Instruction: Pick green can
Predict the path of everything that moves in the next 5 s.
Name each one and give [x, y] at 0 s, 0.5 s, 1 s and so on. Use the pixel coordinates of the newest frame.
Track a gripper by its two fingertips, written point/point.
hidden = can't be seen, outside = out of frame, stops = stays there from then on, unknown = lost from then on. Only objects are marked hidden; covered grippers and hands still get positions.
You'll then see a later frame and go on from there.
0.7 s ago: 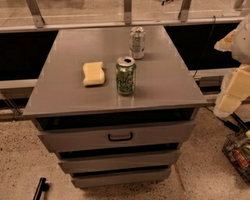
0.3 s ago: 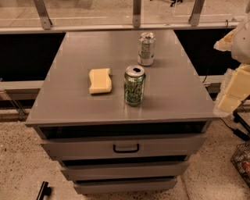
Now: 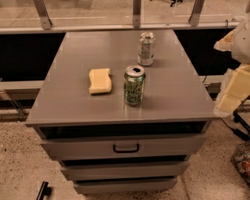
robot gripper: [219, 114]/[214, 47] [190, 108]/[179, 48] [171, 105]/[159, 50] [162, 103]/[150, 51] [160, 103]/[150, 53] [154, 100]/[145, 51] [148, 96]/[141, 50] [141, 99]/[133, 54] [134, 97]/[128, 63] [129, 93]/[125, 70] [129, 89]/[126, 70]

